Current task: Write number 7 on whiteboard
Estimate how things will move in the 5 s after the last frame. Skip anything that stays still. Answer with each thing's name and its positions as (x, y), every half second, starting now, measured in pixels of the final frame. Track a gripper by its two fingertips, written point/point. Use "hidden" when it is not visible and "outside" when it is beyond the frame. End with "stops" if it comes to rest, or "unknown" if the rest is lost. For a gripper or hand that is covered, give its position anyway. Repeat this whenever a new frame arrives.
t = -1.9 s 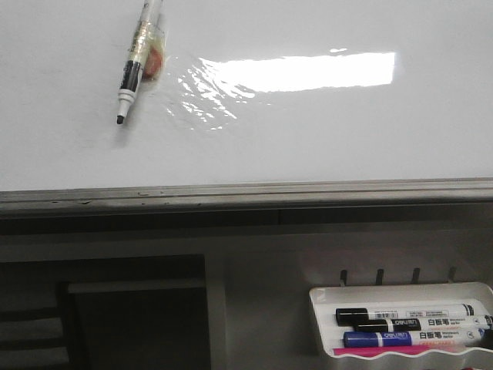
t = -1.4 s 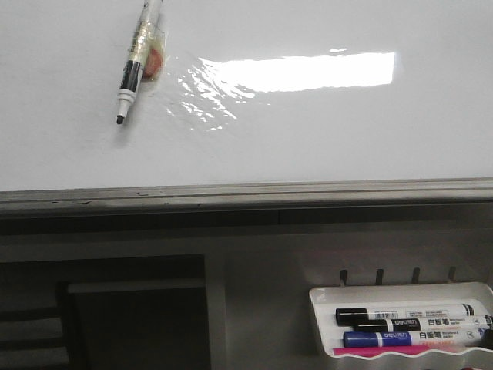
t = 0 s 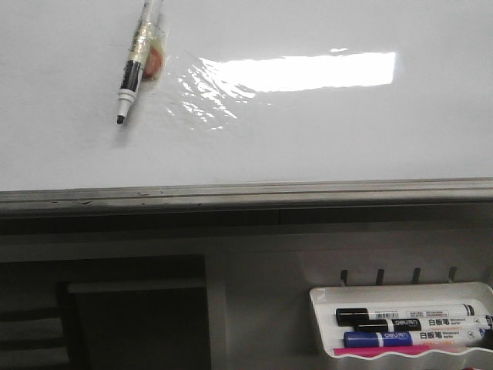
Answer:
black-tipped marker with taped red magnet: (139, 55) (139, 55) (139, 55) (139, 55) (142, 55) (156, 52) (222, 66) (265, 75) (275, 55) (288, 30) (306, 5)
left gripper: outside outside (22, 25)/(0, 48) (140, 63)/(70, 76) (162, 77)/(118, 79) (170, 77)/(140, 74) (228, 105)/(189, 95) (265, 126)/(218, 111) outside outside outside
right gripper: outside outside outside outside outside outside outside (371, 0)/(349, 46) (345, 0)/(338, 31) (339, 0)/(350, 0) outside

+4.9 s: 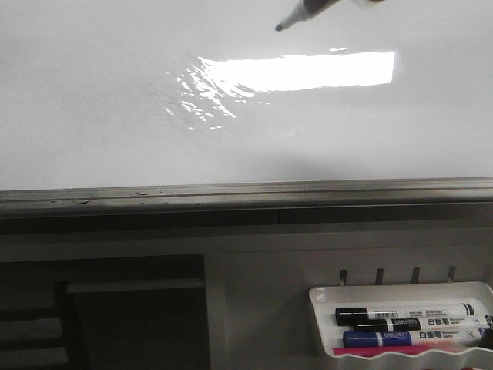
black-tipped marker with taped red magnet: (317, 5) (260, 2) (290, 13) (291, 32) (291, 52) (292, 65) (292, 60) (290, 60) (268, 58) (213, 54) (158, 49)
left gripper: outside outside outside outside outside outside (278, 108)/(226, 102) (294, 114)/(228, 113) (271, 109)/(209, 120) (221, 95)/(173, 103) (171, 81)/(138, 86)
right gripper: outside outside (305, 0)/(320, 6) (308, 9)/(327, 19) (312, 19)/(334, 32) (316, 22)/(342, 38) (322, 9)/(352, 22) (325, 6)/(355, 19) (327, 3)/(356, 17) outside outside

